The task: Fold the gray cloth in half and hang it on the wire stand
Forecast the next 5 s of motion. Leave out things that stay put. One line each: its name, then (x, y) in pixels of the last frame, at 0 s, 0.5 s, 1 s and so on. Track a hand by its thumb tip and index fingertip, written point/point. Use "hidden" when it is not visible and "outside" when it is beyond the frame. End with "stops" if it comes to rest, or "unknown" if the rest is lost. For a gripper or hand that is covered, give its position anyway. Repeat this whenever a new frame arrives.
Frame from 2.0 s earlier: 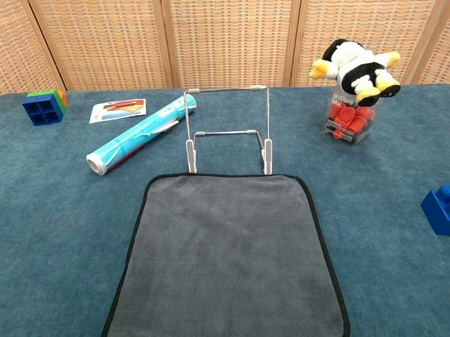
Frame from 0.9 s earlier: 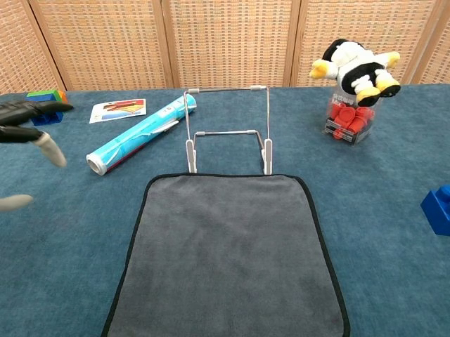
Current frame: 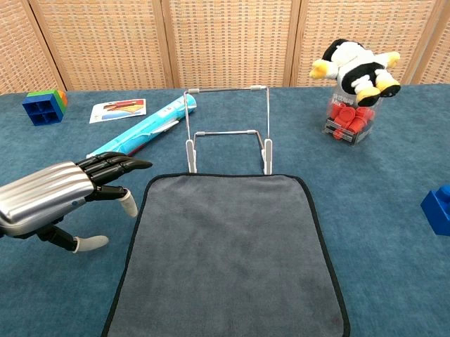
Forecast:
gray and blue cloth: (227, 258) (227, 258) (227, 258) (227, 258) (228, 258) (235, 258) (250, 259) (266, 260) (274, 259) (276, 257) (277, 256)
five-fingered robot hand: (108, 240)/(134, 216) (127, 241)/(153, 220) (134, 242)/(158, 225) (141, 232)/(160, 223) (144, 230)/(150, 228) (165, 217)/(171, 215) (209, 205)/(215, 204) (256, 207)/(261, 207) (279, 217)/(285, 217) (291, 225)/(309, 214) (292, 218)/(359, 164)

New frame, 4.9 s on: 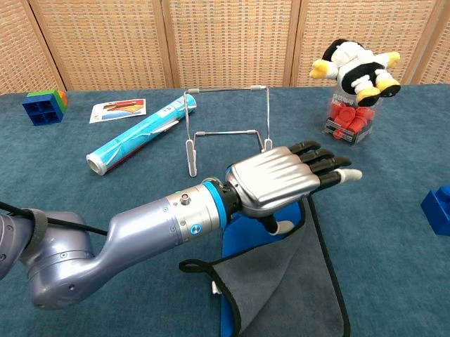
gray and blue cloth: (277, 256) (277, 256) (277, 256) (277, 256) (277, 256) (277, 256) (278, 256) (278, 256) (282, 256) (286, 256) (280, 257)
five-fingered robot hand: (294, 225)/(361, 174) (285, 190)/(349, 126) (188, 195)/(227, 162) (176, 249)/(218, 216) (198, 284)/(233, 264) (216, 286)/(245, 274) (238, 276)/(254, 278) (254, 275)/(264, 279) (305, 284)/(313, 289) (333, 293)/(388, 274) (329, 279)/(414, 203)

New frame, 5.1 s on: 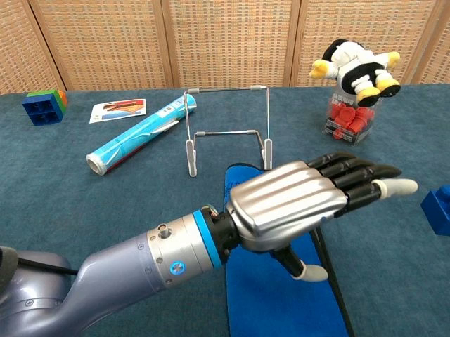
five-fingered robot hand: (327, 275)/(417, 187) (259, 209)/(307, 141) (234, 195)/(260, 157) (245, 192)/(264, 161) (242, 187)/(255, 159) (243, 183)/(253, 155) (240, 186)/(246, 164) (238, 188)/(241, 172) (238, 189)/(240, 173) (238, 187)/(239, 174) (237, 188)/(236, 178)

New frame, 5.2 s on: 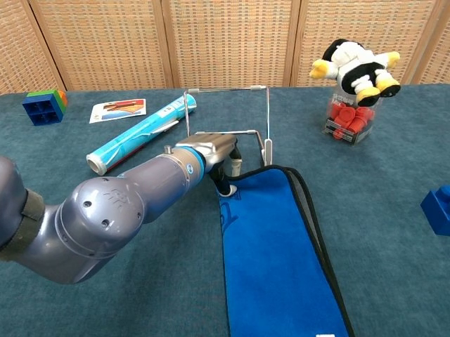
gray and blue cloth: (277, 256) (277, 255) (278, 254) (278, 251) (279, 225) (291, 164) (304, 97) (297, 32) (281, 4) (252, 13) (252, 32)
five-fingered robot hand: (236, 189)/(235, 180) (238, 190)/(237, 182) (236, 193)/(235, 185) (237, 190)/(236, 181) (248, 149)/(248, 137) (268, 72)/(267, 57) (284, 29)/(283, 13) outside outside outside outside

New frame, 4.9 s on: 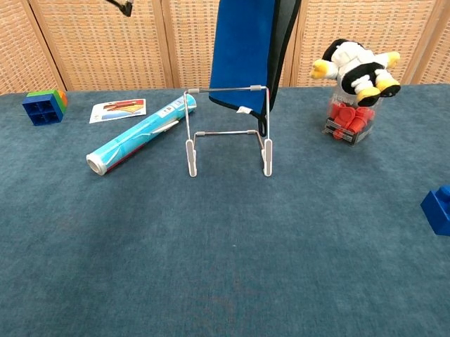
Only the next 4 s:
gray and blue cloth: (253, 29) (246, 42) (229, 59) (225, 75) (228, 100) (229, 112) (227, 120) stops
five-fingered robot hand: outside outside outside (177, 22)/(175, 11) (183, 72)/(185, 43) (180, 96)/(192, 37) (148, 104)/(168, 28) (90, 94)/(114, 7) outside

